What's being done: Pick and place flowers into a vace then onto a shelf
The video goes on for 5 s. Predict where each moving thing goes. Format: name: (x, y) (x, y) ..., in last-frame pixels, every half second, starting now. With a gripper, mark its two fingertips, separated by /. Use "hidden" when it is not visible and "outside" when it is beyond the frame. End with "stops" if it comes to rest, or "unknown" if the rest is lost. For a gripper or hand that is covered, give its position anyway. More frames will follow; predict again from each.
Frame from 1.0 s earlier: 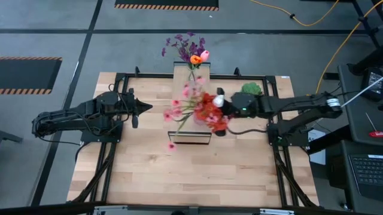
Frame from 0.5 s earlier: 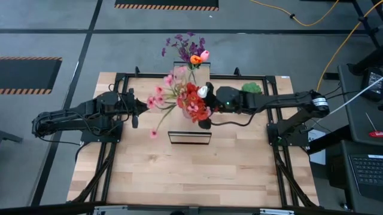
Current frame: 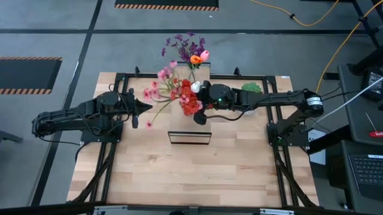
robot's left gripper: (152, 107)/(153, 107) (152, 107)/(152, 107) (152, 107)/(152, 107) (152, 107)/(152, 107) (152, 107)/(152, 107) (152, 107)/(152, 107) (152, 107)/(152, 107) (152, 102)/(152, 102) (142, 99)/(142, 99) (149, 104)/(149, 104) (149, 104)/(150, 104)
robot's right gripper: (186, 103)/(187, 99) (186, 102)/(188, 98) (187, 105)/(190, 97) (188, 103)/(191, 96) (192, 102)/(195, 94) (201, 101)/(204, 93) (212, 101)/(215, 93) (217, 114)/(218, 111) (225, 113)/(225, 113) (228, 116)/(228, 116) (235, 124)/(235, 124)

